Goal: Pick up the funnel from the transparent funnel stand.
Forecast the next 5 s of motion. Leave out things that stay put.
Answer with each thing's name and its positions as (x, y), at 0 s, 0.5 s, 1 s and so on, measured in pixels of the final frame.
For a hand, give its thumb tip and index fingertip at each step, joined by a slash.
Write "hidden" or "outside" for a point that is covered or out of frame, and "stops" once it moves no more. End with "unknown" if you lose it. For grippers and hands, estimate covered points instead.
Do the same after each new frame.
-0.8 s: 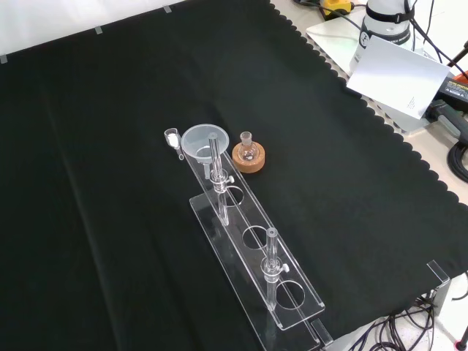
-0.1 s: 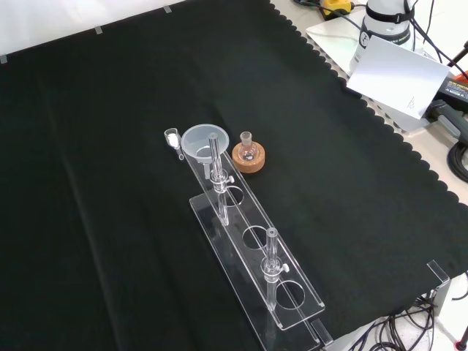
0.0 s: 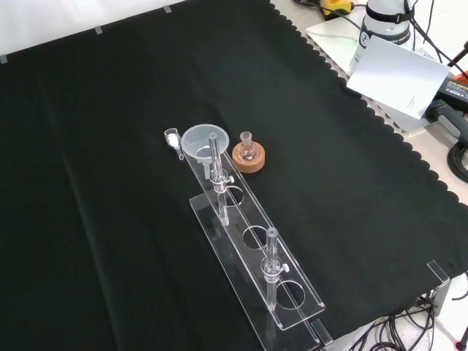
white five-fingered robot hand: outside outside outside (222, 26)/(166, 19) (226, 66)/(163, 61) (231, 102)/(161, 99) (238, 121)/(164, 123) (245, 137)/(169, 142) (246, 142)/(171, 150) (246, 145)/(172, 154) (246, 148)/(174, 158)

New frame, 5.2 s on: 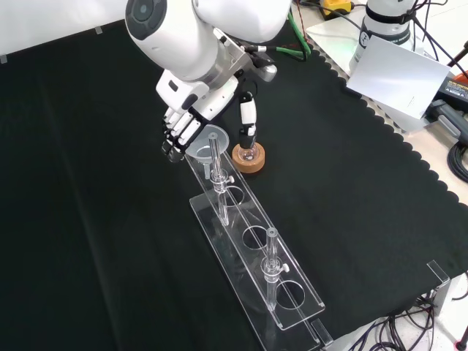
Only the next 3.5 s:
translucent plastic funnel: (205, 146) (206, 145) (209, 145) (209, 145) (209, 145) (210, 142) (211, 126) (209, 113)
white five-fingered robot hand: (246, 149)/(175, 159) (244, 152)/(173, 161) (239, 152)/(173, 160) (235, 149)/(173, 159) (237, 150)/(172, 159) (239, 149)/(176, 155) (242, 139)/(180, 134) (242, 128)/(178, 121)

